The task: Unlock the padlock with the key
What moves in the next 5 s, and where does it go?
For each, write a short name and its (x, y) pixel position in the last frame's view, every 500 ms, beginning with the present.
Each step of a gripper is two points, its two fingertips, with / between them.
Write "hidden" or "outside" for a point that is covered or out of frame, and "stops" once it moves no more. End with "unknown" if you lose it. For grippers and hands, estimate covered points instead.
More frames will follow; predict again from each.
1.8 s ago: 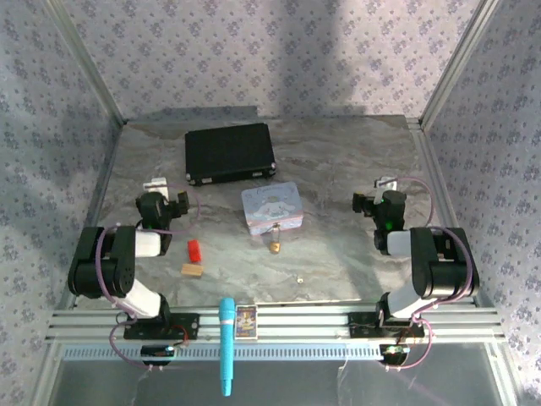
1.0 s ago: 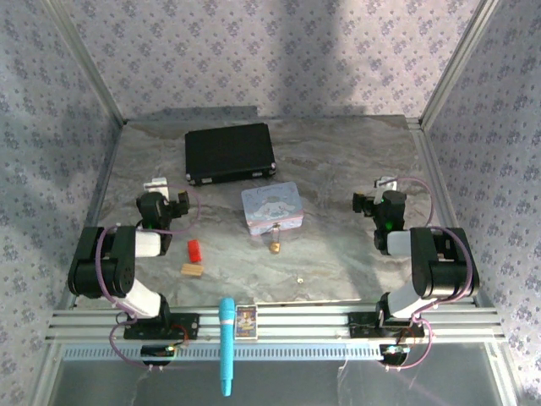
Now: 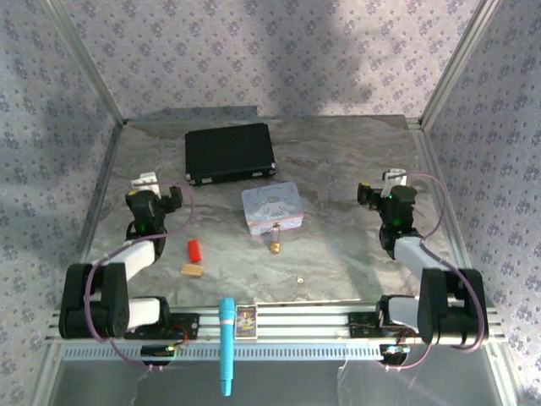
robot's left gripper: (140, 192)/(170, 185) (153, 200)/(174, 182) (223, 225)/(246, 214) (235, 247)/(256, 238) (234, 247)/(256, 238) (237, 245)/(257, 236) (266, 243)/(280, 232) (280, 246)/(287, 226) (280, 229)/(281, 225) (269, 220)/(269, 220) (276, 187)/(277, 187)
robot's right gripper: (367, 184)/(397, 186) (350, 187)/(375, 195) (309, 235)/(330, 235) (298, 273)/(313, 271) (299, 280)/(311, 278) (301, 276)/(302, 276) (306, 257)/(306, 257) (299, 231)/(300, 231) (285, 231)/(285, 231) (285, 215)/(304, 219) (292, 196)/(298, 195)

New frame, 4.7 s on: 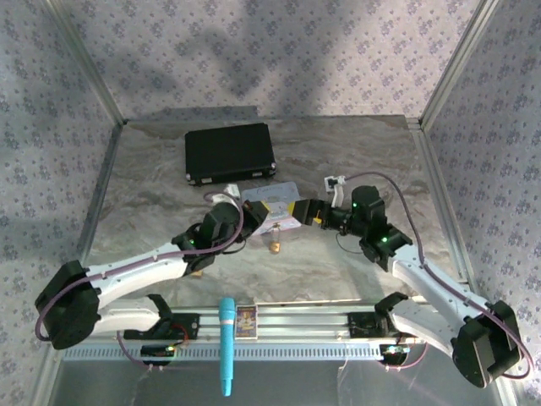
robot's left gripper: (267, 207)/(267, 207) (280, 191)/(281, 191) (286, 192)/(286, 192) (288, 194)/(288, 194) (273, 184)/(287, 189) (250, 201)/(270, 199) (257, 232)/(276, 233) (265, 237)/(282, 238) (267, 238)/(280, 239) (272, 242)/(279, 241) (275, 245)/(282, 245)
robot's right gripper: (290, 207)/(304, 209) (293, 194)/(297, 191) (287, 205)/(287, 200) (286, 202)/(287, 200) (287, 202)/(287, 202) (297, 207)/(298, 207) (311, 219)/(311, 219) (310, 223)/(310, 223) (311, 225)/(312, 225) stops

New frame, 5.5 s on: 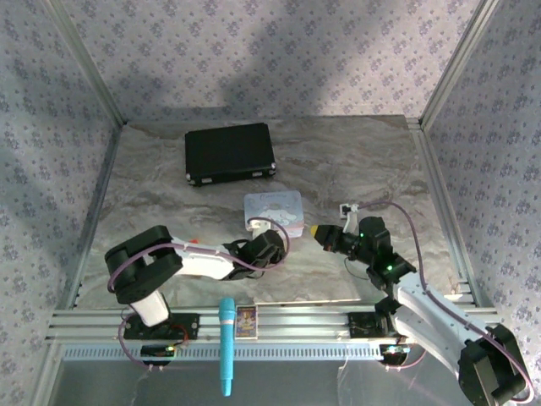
brass padlock: hidden hidden (284, 247) (283, 244) (282, 242) (280, 239) stops
small silver key: (308, 228) (306, 244) (299, 254) (294, 249) (292, 247) (288, 245) stops
robot's left gripper: (276, 247)/(280, 246) (279, 247)/(282, 245) (282, 242)/(284, 240) (283, 239)/(284, 237) (278, 237)/(280, 235) (277, 235)/(279, 233) (275, 234)/(277, 232) (276, 234)/(278, 232) (276, 234)/(278, 231) stops
robot's right gripper: (312, 229)/(313, 229) (309, 244)/(309, 244) (304, 257)/(304, 257) (298, 252)/(298, 252) (297, 251)/(297, 251) (291, 247)/(291, 247) (289, 248)/(289, 248) (289, 247)/(289, 248) (289, 247)/(289, 247) stops

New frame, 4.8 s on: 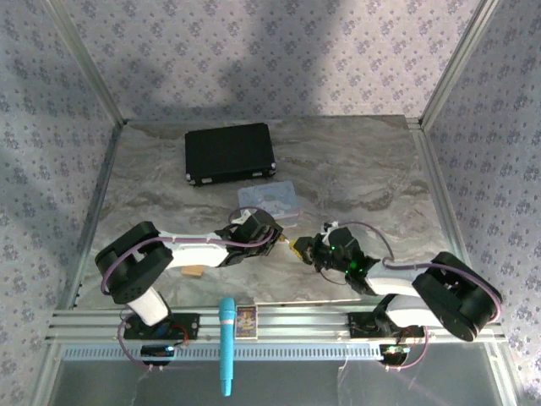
light blue tin box: (269, 206) (269, 206) (269, 206) (270, 206) (270, 205) (270, 204) (268, 202) (265, 201) (262, 198) stops
robot's right gripper: (291, 245)/(291, 245) (294, 243)/(294, 243) (293, 246)/(293, 246) (294, 245)/(294, 245) (294, 243)/(294, 243) (294, 241)/(295, 241) (292, 240)/(292, 240) (290, 237)/(290, 237) (286, 235)/(286, 235) stops

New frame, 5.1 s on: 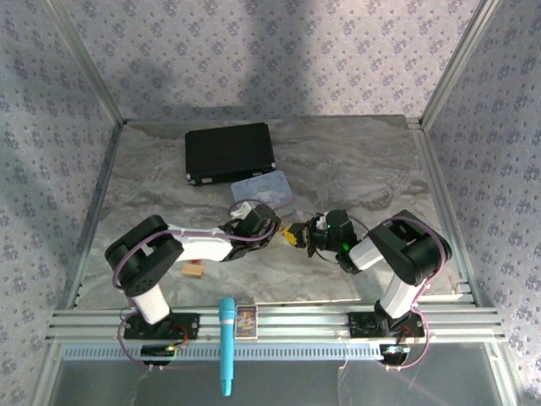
light blue tin box: (263, 197) (264, 197) (267, 201) (272, 203) (276, 206) stops
brass padlock: (279, 226) (281, 226) (283, 229) (285, 231) (287, 235) (287, 237) stops
small silver key: (285, 233) (286, 232) (288, 235) (290, 238) (293, 242) (293, 244) hidden hidden hidden hidden (291, 244)
robot's left gripper: (277, 224)/(278, 222) (279, 224)/(280, 221) (280, 225)/(282, 223) (283, 228)/(285, 226) (287, 233)/(289, 230) (286, 235)/(288, 233) stops
robot's right gripper: (283, 232)/(283, 232) (285, 231)/(285, 232) (286, 233)/(288, 237) (291, 236)/(291, 237) (298, 228)/(311, 241) (307, 234)/(335, 232) (288, 244)/(301, 235) (288, 250)/(299, 242) (289, 248)/(292, 246) stops

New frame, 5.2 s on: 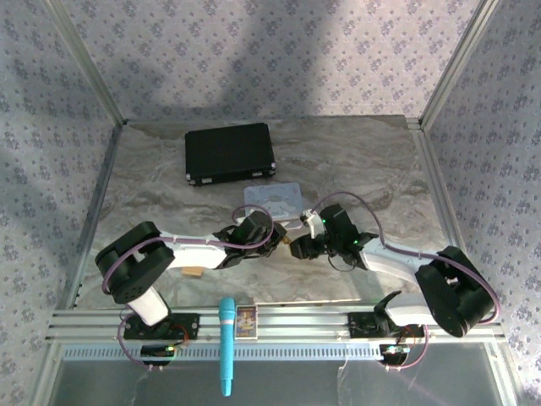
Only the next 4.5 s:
light blue tin box: (274, 207) (275, 206) (275, 207) (275, 208) (270, 208) (266, 208) (262, 207) stops
robot's left gripper: (283, 235)/(285, 233) (284, 234)/(285, 232) (283, 235)/(284, 233) (280, 238)/(282, 236) (273, 243)/(276, 242) (266, 245)/(273, 242) (259, 246)/(263, 246) (250, 246)/(256, 247) (251, 249)/(257, 250) (252, 250)/(259, 252)
robot's right gripper: (290, 247)/(297, 244) (293, 243)/(301, 241) (293, 241)/(304, 240) (296, 228)/(315, 229) (295, 211)/(316, 216) (289, 208)/(310, 213) (287, 208)/(307, 213) stops

